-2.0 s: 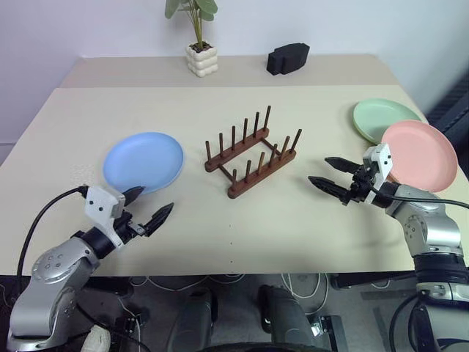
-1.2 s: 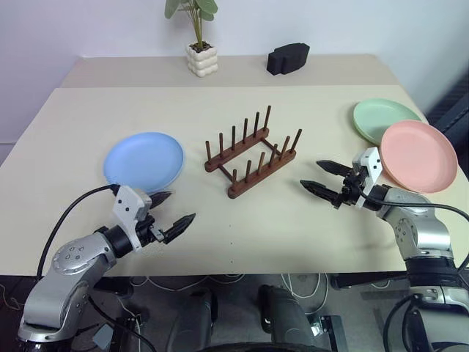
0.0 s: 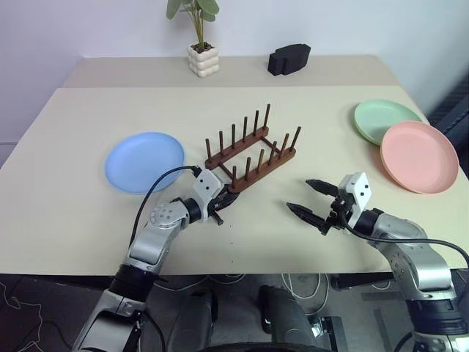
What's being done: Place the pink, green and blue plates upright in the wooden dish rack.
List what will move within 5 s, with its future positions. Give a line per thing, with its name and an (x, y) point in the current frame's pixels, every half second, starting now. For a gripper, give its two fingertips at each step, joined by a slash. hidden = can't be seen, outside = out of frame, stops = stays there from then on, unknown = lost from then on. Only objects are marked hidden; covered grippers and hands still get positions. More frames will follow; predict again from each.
wooden dish rack: (252, 153) (265, 161) (278, 169) (287, 176) (285, 171) (284, 165) stops
pink plate: (418, 156) (422, 159) (422, 159) (422, 159) (422, 159) (422, 159) (422, 159) (420, 159) (420, 164) (422, 69) (356, 56)
left gripper: (235, 188)/(240, 193) (236, 195)/(240, 200) (235, 202)/(237, 206) (237, 212)/(239, 215) (240, 202)/(242, 205) (243, 192)/(245, 195) (247, 206)/(248, 209) (257, 209)/(258, 212) stops
right gripper: (286, 203)/(305, 180) (299, 210)/(313, 193) (309, 216)/(317, 207) (315, 221)/(317, 217) (314, 209)/(316, 205) (313, 196)/(315, 193) (345, 180)/(363, 168) (368, 180)/(389, 168) (385, 183)/(393, 176) (384, 106)/(394, 101) (354, 73)/(370, 72)

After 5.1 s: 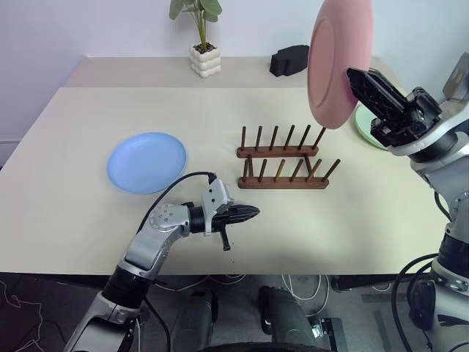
wooden dish rack: (283, 163) (283, 163) (283, 163) (283, 163) (281, 162) (278, 161) (278, 161) (278, 161) (277, 161) (273, 161) (273, 161)
pink plate: (340, 59) (340, 85) (346, 99) (341, 122) (333, 135) (329, 133) (328, 133) (326, 133) (325, 132) (320, 131) (320, 131)
green plate: (391, 125) (395, 125) (395, 125) (395, 125) (392, 125) (386, 122) (385, 121) (384, 120) (381, 120) (377, 118) (377, 118)
blue plate: (148, 162) (148, 162) (148, 162) (148, 162) (145, 163) (141, 165) (141, 165) (141, 165) (140, 166) (136, 168) (136, 168)
left gripper: (259, 209)/(259, 212) (253, 193)/(254, 196) (254, 194)/(255, 197) (254, 194)/(255, 197) (254, 194)/(255, 197) (255, 194)/(256, 197) (255, 195)/(256, 198) (253, 197)/(254, 200) (253, 197)/(254, 200) (254, 196)/(255, 199) (252, 199)/(252, 202)
right gripper: (347, 70)/(364, 69) (351, 89)/(364, 89) (358, 98)/(371, 100) (357, 109)/(370, 111) (375, 116)/(397, 115) (387, 134)/(418, 127) (365, 147)/(390, 136) (363, 147)/(386, 138) (375, 149)/(397, 140) (361, 144)/(384, 135) (362, 144)/(382, 135)

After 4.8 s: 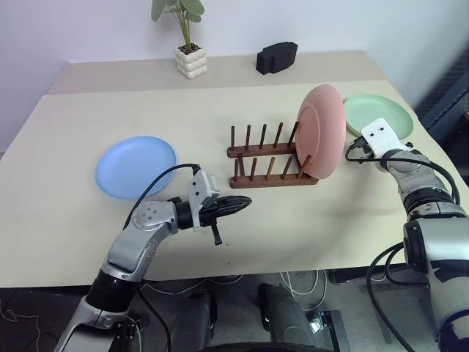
right gripper: (355, 141)/(376, 132) (372, 148)/(392, 139) (367, 147)/(393, 139) (364, 142)/(390, 134) (358, 143)/(386, 135) (355, 145)/(383, 137) (352, 146)/(381, 137) (350, 147)/(379, 137) (348, 147)/(378, 137) (346, 147)/(376, 138) (344, 147)/(374, 138)

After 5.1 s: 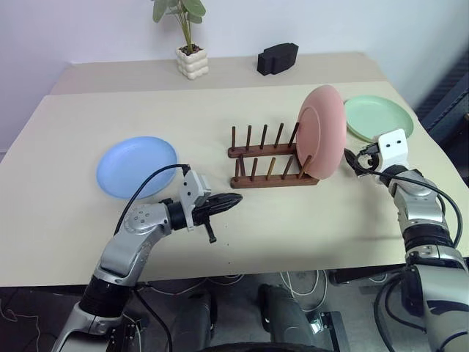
green plate: (377, 118) (377, 118) (377, 118) (377, 118) (377, 118) (375, 121) (373, 135) (378, 142) (401, 144) hidden (277, 50)
left gripper: (242, 195)/(243, 198) (245, 194)/(246, 197) (246, 193)/(247, 196) (247, 194)/(248, 197) (246, 195)/(247, 198) (245, 196)/(245, 199) (245, 195)/(245, 197) (245, 194)/(246, 197) (247, 193)/(248, 196) (237, 184)/(239, 187) (207, 178)/(207, 181)
right gripper: (344, 148)/(374, 139) (348, 155)/(380, 145) (350, 153)/(380, 143) (353, 150)/(379, 139) (365, 145)/(386, 135) (365, 162)/(389, 152) (355, 158)/(382, 148) (358, 166)/(381, 158) (376, 162)/(382, 157) (431, 1)/(440, 0) (283, 73)/(302, 70)

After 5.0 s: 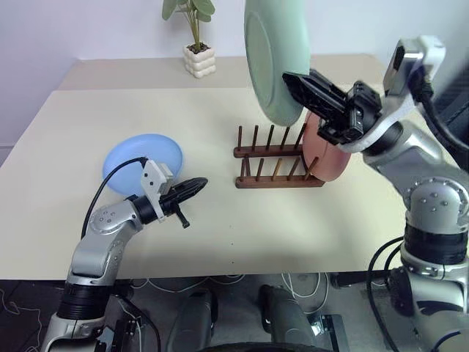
green plate: (277, 50) (286, 77) (295, 103) (292, 133) stops
blue plate: (141, 165) (141, 165) (141, 165) (141, 165) (141, 165) (141, 165) (141, 165) (141, 163) (149, 69) (193, 73) (204, 72)
left gripper: (207, 178)/(207, 181) (215, 183)/(216, 186) (224, 188)/(224, 191) (224, 188)/(224, 191) (224, 188)/(225, 191) (172, 141)/(192, 150) (81, 157)/(106, 151) (103, 170)/(109, 168) (97, 56)/(101, 54) (144, 45)/(148, 44) (157, 41)/(162, 40)
right gripper: (283, 73)/(302, 70) (290, 88)/(306, 87) (297, 102)/(310, 103) (295, 106)/(311, 107) (296, 95)/(319, 98) (284, 90)/(309, 61) (241, 140)/(259, 98) (240, 142)/(258, 100) (231, 139)/(249, 96) (208, 146)/(214, 102) (207, 135)/(204, 126)

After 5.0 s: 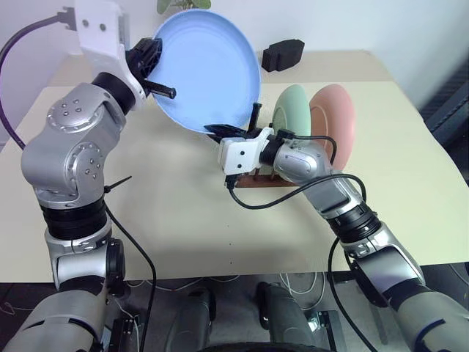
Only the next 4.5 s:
blue plate: (204, 72) (206, 72) (198, 31) (243, 83) (245, 98) (248, 117) (251, 130) (251, 132) stops
left gripper: (157, 41)/(162, 40) (112, 24)/(152, 19) (59, 94)/(94, 87) (193, 162)/(215, 184) (196, 166)/(218, 189) (198, 167)/(220, 190) (196, 167)/(219, 190) (181, 168)/(205, 189) (165, 169)/(191, 187) (160, 170)/(186, 186)
right gripper: (207, 135)/(204, 126) (204, 126)/(205, 118) (186, 79)/(201, 73) (235, 89)/(251, 88) (238, 98)/(254, 97) (234, 98)/(257, 95) (242, 102)/(270, 94) (298, 107)/(328, 94) (355, 112)/(385, 94) (385, 113)/(418, 100)

